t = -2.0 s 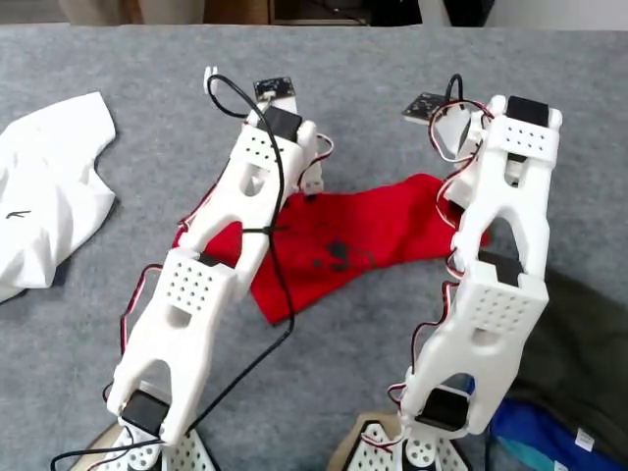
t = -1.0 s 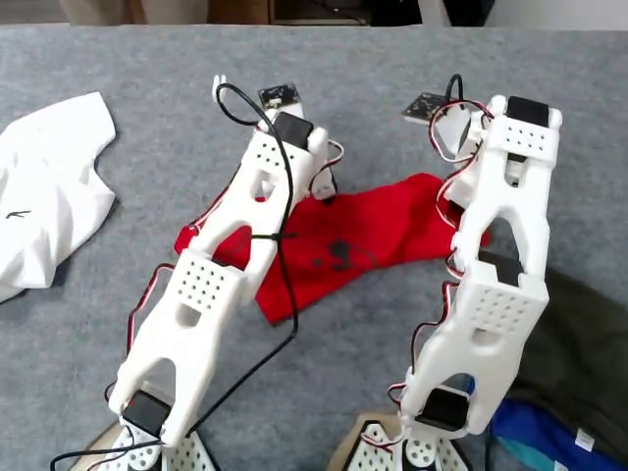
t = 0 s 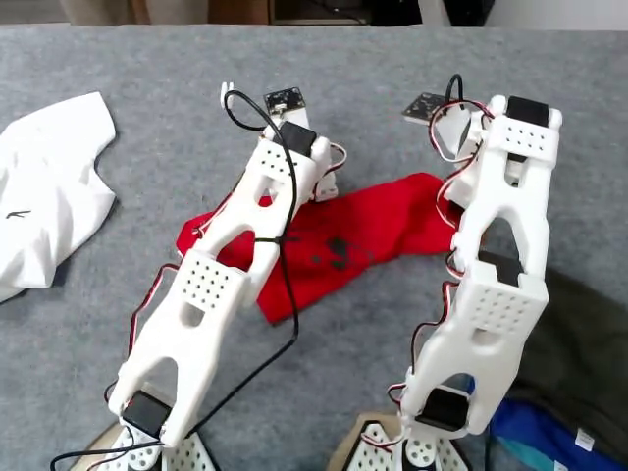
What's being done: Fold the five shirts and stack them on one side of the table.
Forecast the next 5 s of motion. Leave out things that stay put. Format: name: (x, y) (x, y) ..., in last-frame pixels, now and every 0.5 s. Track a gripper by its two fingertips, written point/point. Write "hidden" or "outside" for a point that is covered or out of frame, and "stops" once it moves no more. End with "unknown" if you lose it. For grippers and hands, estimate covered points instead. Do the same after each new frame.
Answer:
red t-shirt: (324, 239) (324, 237) (324, 236) (324, 236) (324, 236) (324, 236) (324, 236) (324, 236) (324, 236) (324, 236) (326, 201)
left gripper: (302, 209)/(310, 206) (272, 192)/(283, 187) (273, 183)/(287, 178) (288, 182)/(309, 172) (290, 187)/(321, 170) (289, 192)/(321, 177) (288, 194)/(317, 182) (289, 195)/(306, 189) (291, 194)/(299, 191) (289, 191)/(297, 188) (239, 133)/(248, 129)
right gripper: (465, 215)/(459, 220) (465, 215)/(459, 220) (465, 215)/(459, 220) (465, 215)/(459, 220) (465, 215)/(459, 220) (465, 215)/(459, 220) (465, 215)/(459, 220) (465, 215)/(459, 220) (465, 215)/(459, 220) (471, 204)/(465, 209) (501, 132)/(494, 137)

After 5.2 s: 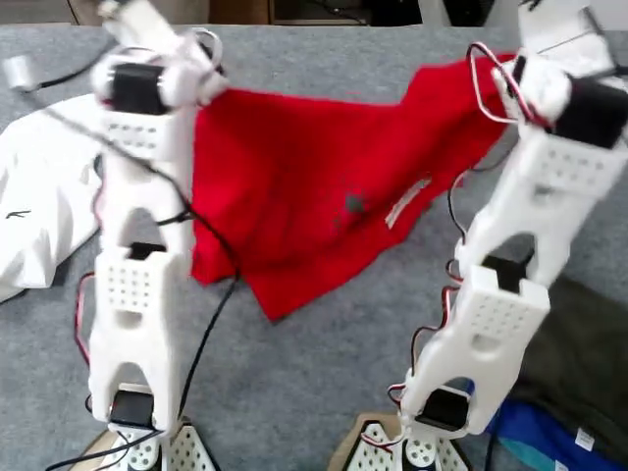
red t-shirt: (328, 178) (335, 211) (336, 221) (330, 197) (323, 173) (308, 165) (303, 169) (309, 206) (313, 220) (316, 226) (317, 231)
left gripper: (207, 96)/(216, 91) outside outside outside (148, 104)/(153, 98) (142, 75)/(148, 70) (146, 76)/(153, 71) (168, 126)/(176, 123) (179, 170)/(187, 167) (182, 214)/(190, 211) (177, 246)/(186, 243)
right gripper: (518, 88)/(511, 94) outside outside outside (469, 51)/(461, 56) (445, 34)/(438, 39) (423, 41)/(415, 46) (425, 99)/(417, 104) (438, 146)/(431, 151) (453, 184)/(445, 188) (457, 232)/(449, 236)

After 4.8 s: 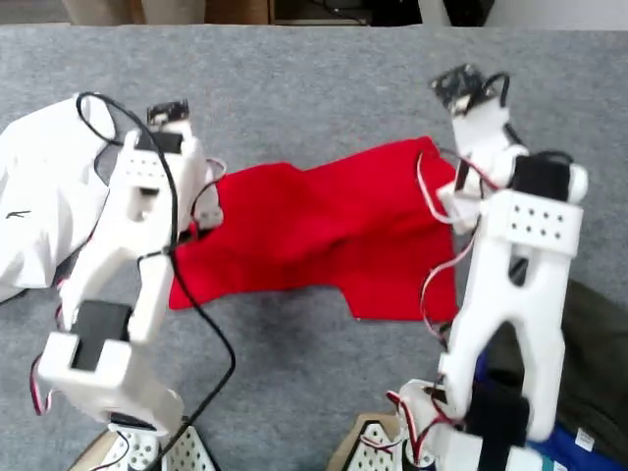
left gripper: (184, 240)/(192, 237) (166, 238)/(175, 235) (176, 255)/(190, 252) (161, 233)/(180, 229) (146, 210)/(169, 206) (150, 210)/(173, 207) (164, 225)/(184, 225) (163, 222)/(183, 221) (167, 226)/(189, 219) (172, 231)/(197, 217) (138, 233)/(165, 215)
right gripper: (461, 206)/(453, 211) (447, 267)/(440, 272) (459, 294)/(451, 299) (462, 257)/(449, 265) (466, 219)/(446, 230) (454, 192)/(431, 202) (434, 173)/(410, 182) (435, 177)/(413, 186) (443, 200)/(426, 210) (452, 227)/(442, 240) (453, 270)/(448, 286)

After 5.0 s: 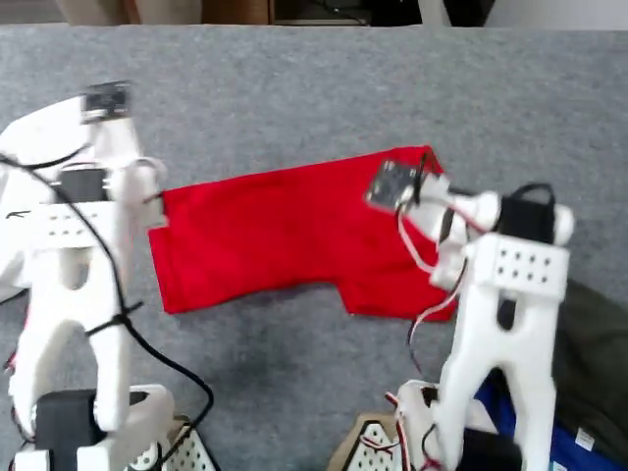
red t-shirt: (312, 232) (312, 232) (312, 232) (312, 232) (312, 231) (311, 231) (306, 226) (297, 222) (292, 220) stops
left gripper: (138, 233)/(165, 215) (90, 286)/(114, 272) (98, 303)/(120, 288) (98, 303)/(120, 288) (98, 303)/(120, 288) (98, 303)/(120, 288) (98, 303)/(120, 288) (98, 302)/(119, 288) (98, 302)/(119, 287) (95, 299)/(116, 284) (93, 301)/(114, 286)
right gripper: (453, 270)/(448, 286) (424, 307)/(421, 335) (412, 313)/(408, 345) (409, 316)/(406, 345) (405, 314)/(402, 333) (404, 310)/(402, 320) (404, 265)/(403, 273) (390, 216)/(389, 224) (385, 190)/(384, 201) (385, 183)/(381, 201) (352, 202)/(347, 220)

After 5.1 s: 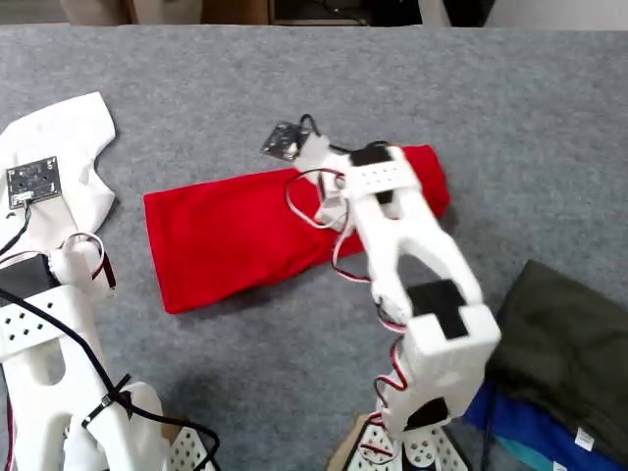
red t-shirt: (291, 220) (291, 220) (291, 220) (291, 220) (291, 220) (287, 219) (276, 216) (285, 209) (314, 206) (338, 203) (345, 202)
left gripper: (92, 301)/(114, 287) (88, 300)/(121, 273) (102, 283)/(143, 260) (121, 263)/(169, 247) (134, 271)/(181, 256) (146, 258)/(168, 253) (139, 230)/(149, 227) (183, 188)/(193, 185) (267, 168)/(277, 165) (340, 168)/(349, 165) (367, 175)/(382, 170)
right gripper: (343, 207)/(339, 225) (366, 170)/(356, 186) (405, 153)/(393, 168) (447, 141)/(436, 154) (464, 138)/(453, 150) (472, 138)/(462, 149) (574, 138)/(561, 149) (606, 137)/(594, 148) outside outside outside

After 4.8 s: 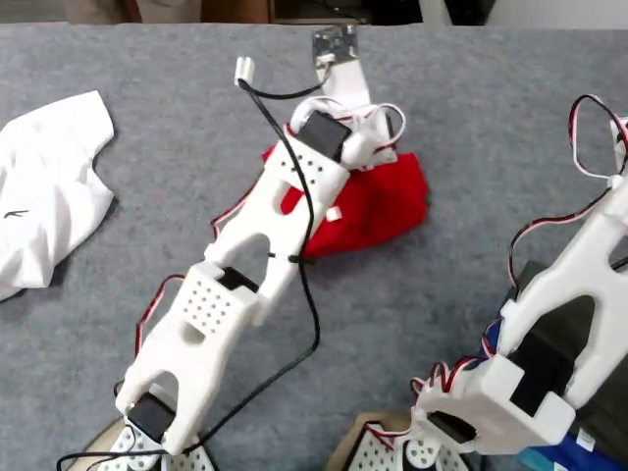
left gripper: (363, 172)/(373, 169) (373, 181)/(395, 171) (285, 164)/(310, 154) (196, 147)/(224, 136) (152, 172)/(179, 163) (140, 199)/(163, 193) (137, 207)/(160, 203) (137, 207)/(160, 203) (137, 207)/(160, 203) (190, 196)/(208, 193) (242, 185)/(255, 182)
right gripper: outside outside outside (442, 125)/(432, 134) (363, 170)/(354, 178) (367, 184)/(360, 191) (385, 194)/(378, 201) (420, 218)/(413, 225) (461, 219)/(454, 225) (448, 228)/(441, 233) (435, 236)/(428, 242)

